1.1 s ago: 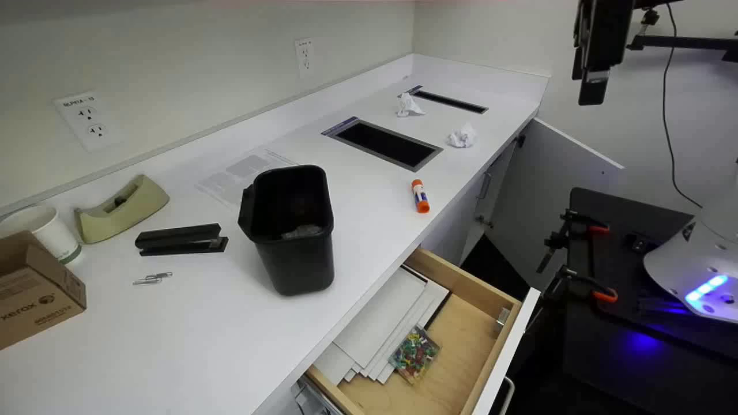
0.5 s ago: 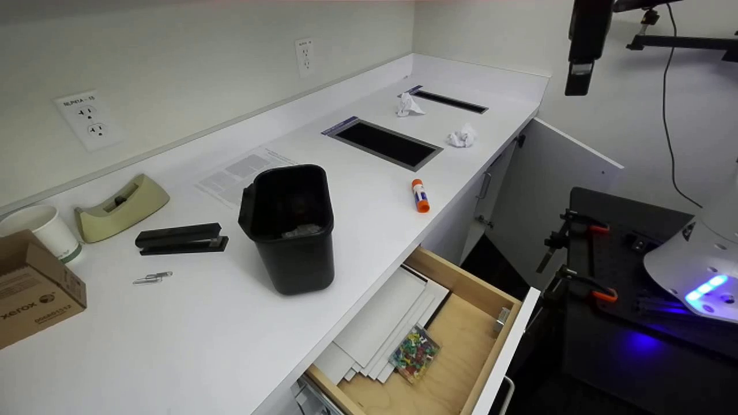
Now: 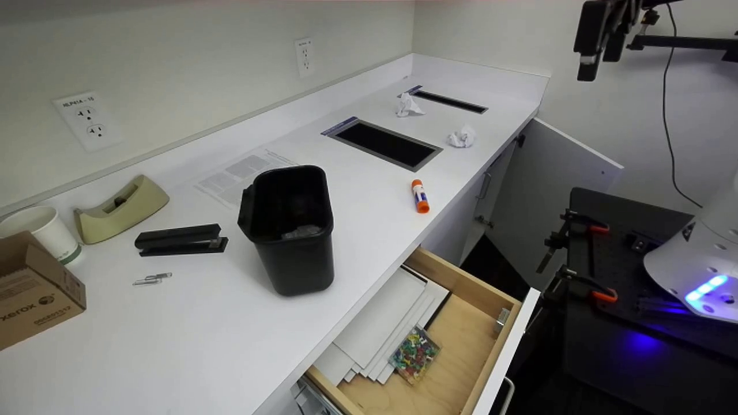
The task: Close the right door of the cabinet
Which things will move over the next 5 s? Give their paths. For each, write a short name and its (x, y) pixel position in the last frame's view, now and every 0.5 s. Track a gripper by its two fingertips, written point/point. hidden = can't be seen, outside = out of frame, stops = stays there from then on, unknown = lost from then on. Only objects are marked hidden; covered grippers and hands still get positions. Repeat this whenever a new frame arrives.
gripper: (610, 64)/(588, 82) (648, 83)/(615, 99) (642, 71)/(602, 80) (651, 74)/(609, 71) (656, 101)/(616, 91) (655, 100)/(615, 90) (667, 107)/(632, 92) (651, 117)/(632, 103) (638, 127)/(634, 124) (631, 146)/(630, 145) (622, 156)/(621, 156)

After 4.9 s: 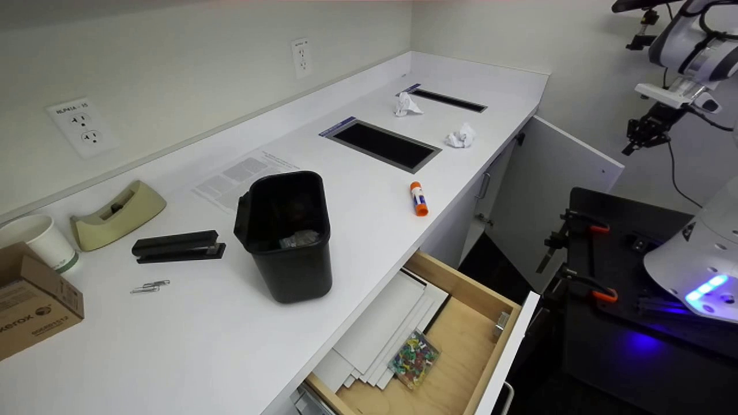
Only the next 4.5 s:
white cabinet door with metal handle: (550, 204) (550, 204) (545, 204) (531, 203) (513, 201) (504, 200) (501, 199) (500, 197) stops
gripper: (625, 154)/(624, 154) (614, 160)/(614, 160) (610, 161)/(609, 161) (573, 166)/(573, 165) (540, 159)/(540, 159) (523, 153)/(523, 153) (509, 151)/(509, 151) (545, 141)/(545, 141) (585, 135)/(585, 134) (587, 114)/(586, 114)

